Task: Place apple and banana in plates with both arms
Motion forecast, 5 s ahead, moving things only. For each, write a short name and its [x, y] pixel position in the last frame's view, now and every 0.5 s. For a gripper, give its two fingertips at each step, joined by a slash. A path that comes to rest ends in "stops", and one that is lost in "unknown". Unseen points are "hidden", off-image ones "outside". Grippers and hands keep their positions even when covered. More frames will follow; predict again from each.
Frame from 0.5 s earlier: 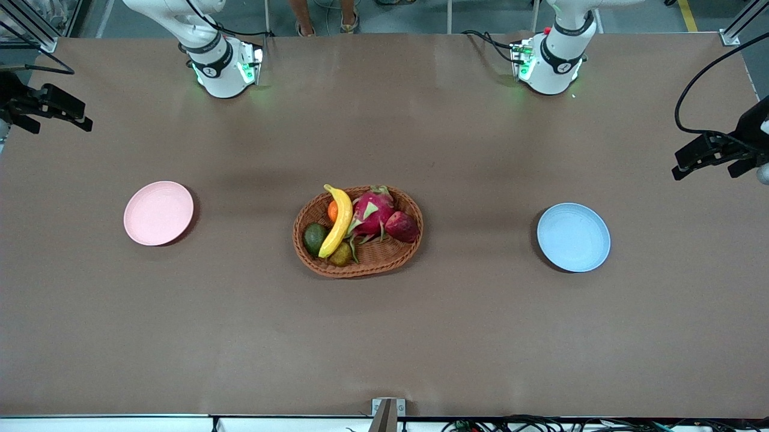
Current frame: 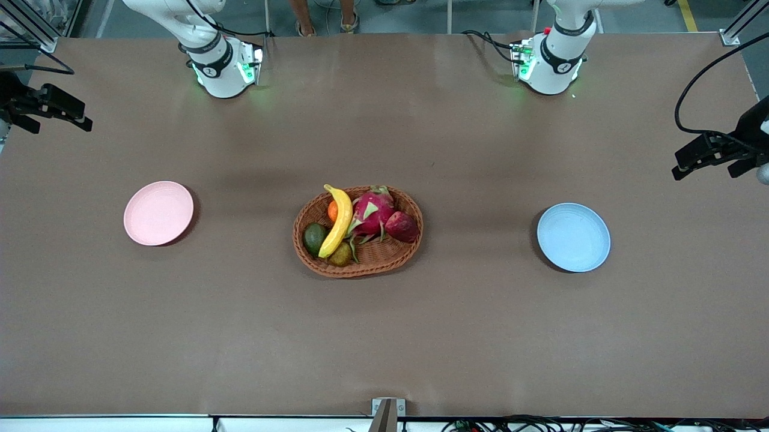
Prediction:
yellow banana: [339, 221] [339, 221] [339, 221] [339, 221] [339, 221] [339, 221] [339, 221] [333, 222] [308, 227] [210, 224] [148, 211]
robot's left gripper: [676, 176]/[727, 173] [662, 176]/[712, 174] [582, 197]/[625, 192] [508, 213]/[544, 197] [456, 224]/[477, 194] [426, 239]/[433, 206] [407, 237]/[415, 206] [401, 235]/[410, 204] [400, 236]/[408, 205] [396, 237]/[404, 207] [395, 234]/[401, 211]
robot's right gripper: [42, 129]/[90, 127] [54, 149]/[99, 148] [86, 195]/[126, 196] [175, 213]/[209, 227] [282, 224]/[309, 245] [305, 236]/[329, 255] [317, 233]/[338, 251] [328, 236]/[340, 247] [302, 242]/[313, 251] [206, 242]/[219, 247] [147, 226]/[159, 228]

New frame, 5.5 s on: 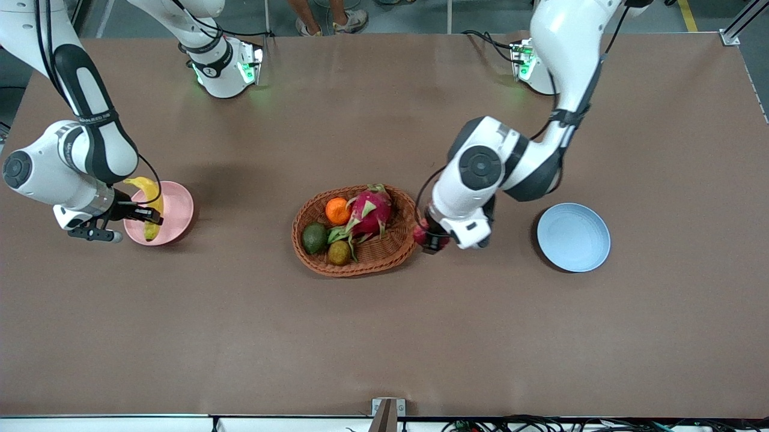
dark red apple: [430, 234] [511, 238] [569, 238] [583, 243] [579, 241] [579, 243] [587, 245] [597, 246] stops
robot's left gripper: [426, 245]/[431, 220] [509, 250]/[523, 226] [562, 241]/[584, 226] [574, 246]/[597, 236] [568, 242]/[590, 233] [569, 244]/[594, 233] [596, 235]/[631, 224] [628, 202]/[671, 194] [646, 180]/[693, 174] [669, 183]/[721, 179] [669, 181]/[721, 180]
robot's right gripper: [149, 220]/[161, 221] [154, 223]/[165, 224] [153, 223]/[172, 226] [122, 228]/[150, 230] [85, 216]/[124, 218] [68, 212]/[112, 213] [70, 211]/[114, 211] [58, 186]/[105, 186] [52, 161]/[100, 161] [49, 136]/[97, 136] [41, 134]/[90, 133]

